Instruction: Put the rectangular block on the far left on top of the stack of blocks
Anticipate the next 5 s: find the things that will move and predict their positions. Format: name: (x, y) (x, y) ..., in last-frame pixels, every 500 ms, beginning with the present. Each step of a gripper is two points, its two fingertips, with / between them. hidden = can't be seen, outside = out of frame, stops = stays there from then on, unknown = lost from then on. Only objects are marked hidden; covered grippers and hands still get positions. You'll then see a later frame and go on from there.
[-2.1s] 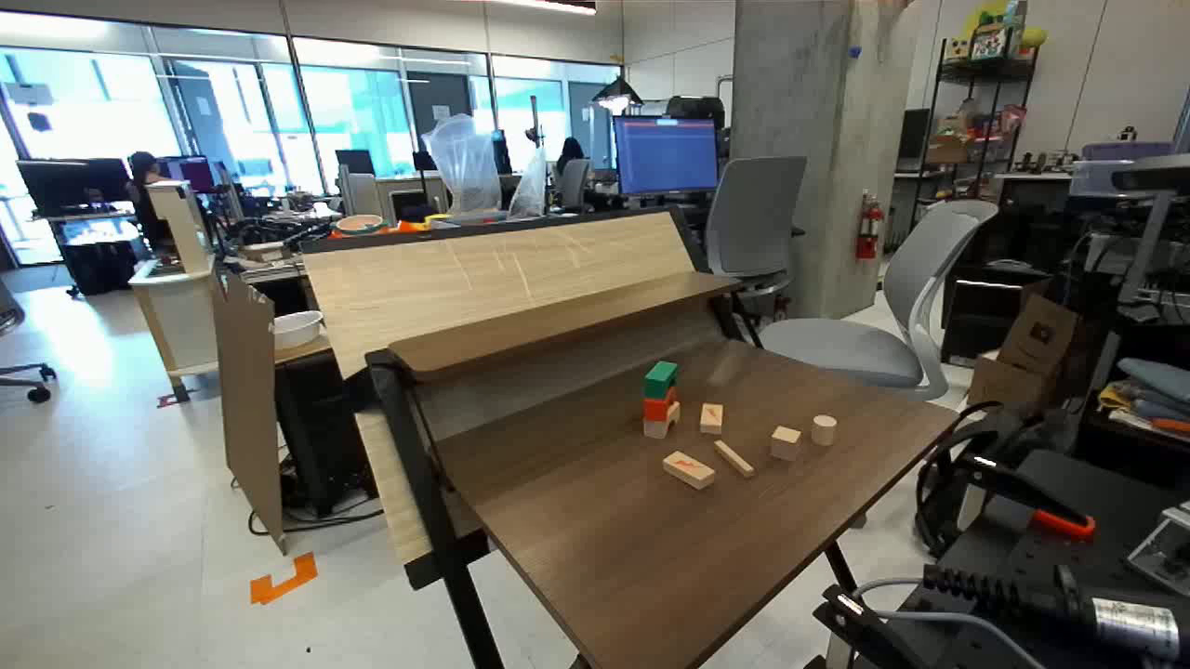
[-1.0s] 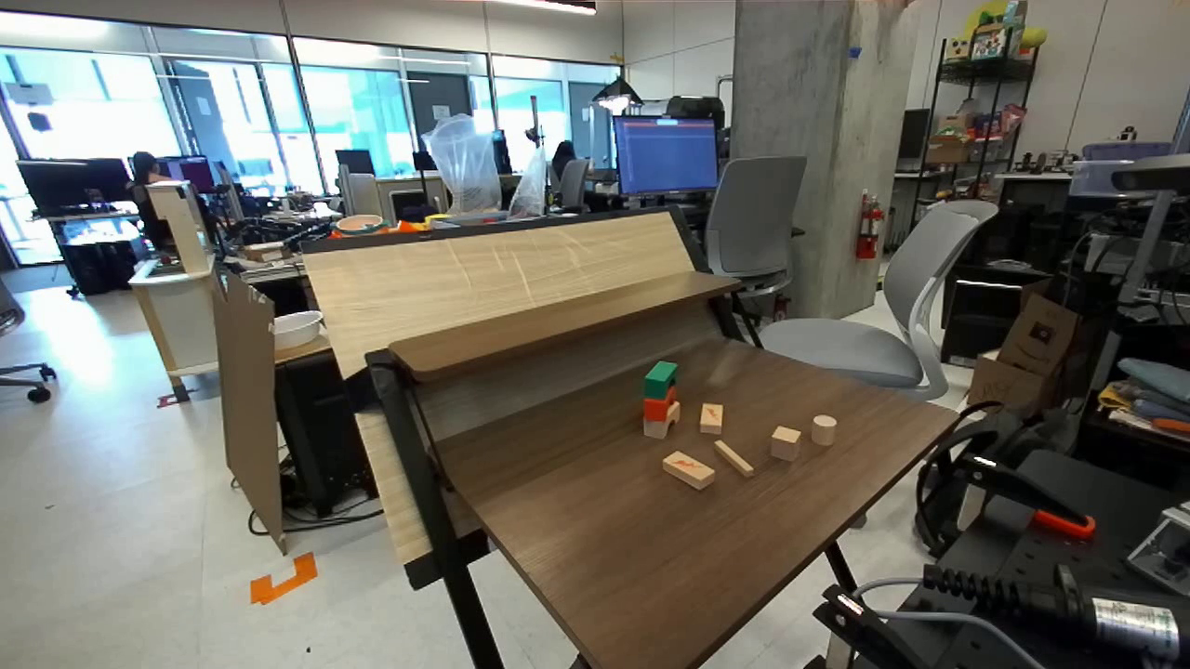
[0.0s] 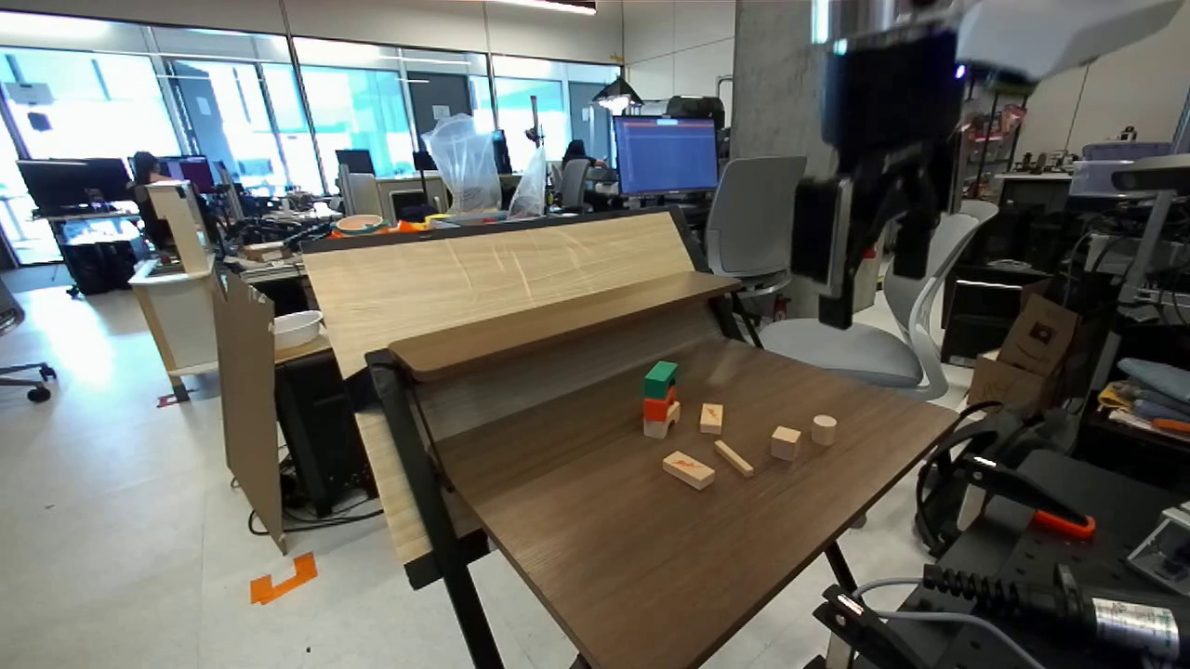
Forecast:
gripper: (904, 273)/(837, 318) (854, 321)/(792, 366) (852, 319)/(790, 364) (812, 352)/(736, 384) (740, 374)/(667, 393) (707, 370)/(637, 384) (715, 380)/(648, 401) (724, 411)/(666, 443) (720, 418)/(670, 456) (714, 419)/(664, 452) (710, 419)/(657, 444)

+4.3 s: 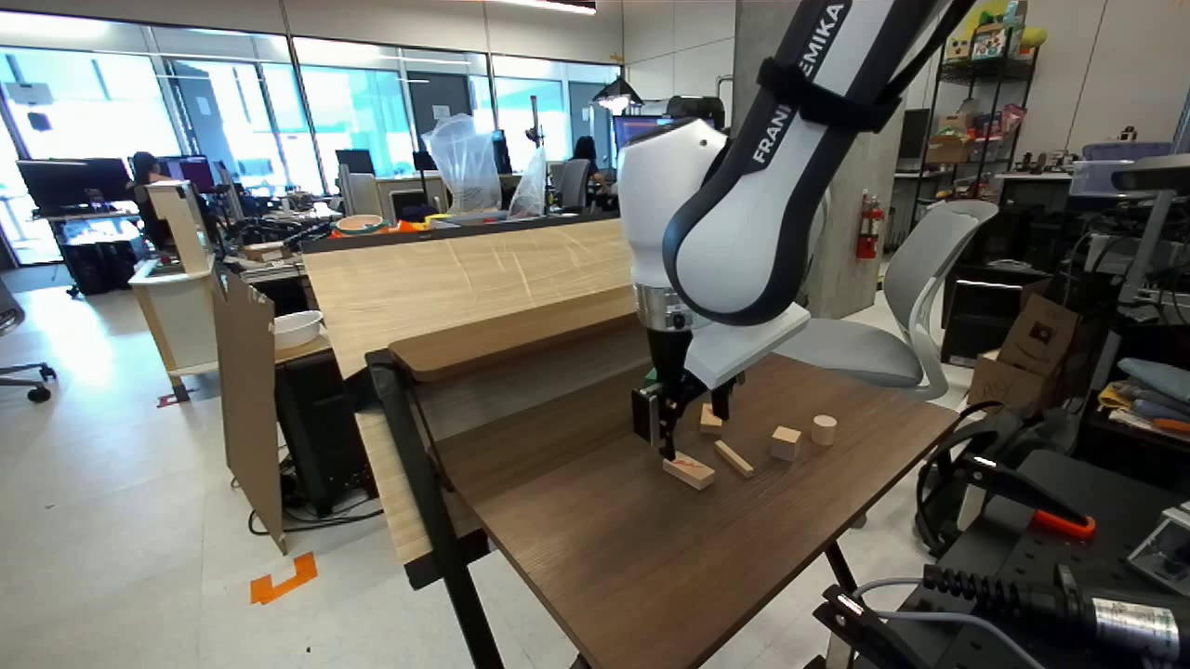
rectangular wooden block: (688, 470) (688, 470) (688, 470) (688, 470) (695, 465) (688, 461) (685, 426) (681, 388) (680, 353) (676, 344) (662, 357)
gripper: (718, 416)/(669, 452) (708, 420)/(655, 446) (717, 434)/(665, 460) (721, 462)/(676, 488) (707, 465)/(686, 477) (695, 459)/(678, 469) (698, 431)/(679, 440) (692, 388)/(671, 395) (691, 354)/(668, 359) (692, 343)/(669, 346) (677, 361)/(654, 362)

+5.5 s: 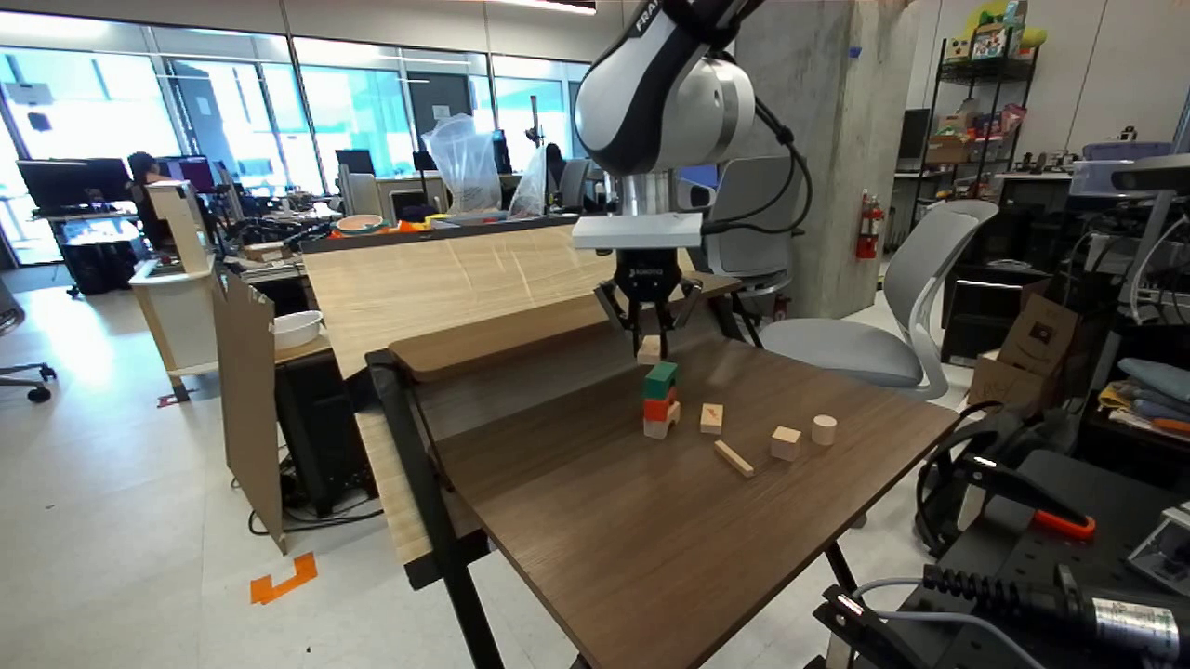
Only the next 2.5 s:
gripper: (664, 354)/(642, 353) (669, 353)/(648, 352) (675, 354)/(654, 353) (676, 364)/(655, 363) (686, 365)/(643, 364) (689, 348)/(627, 348)

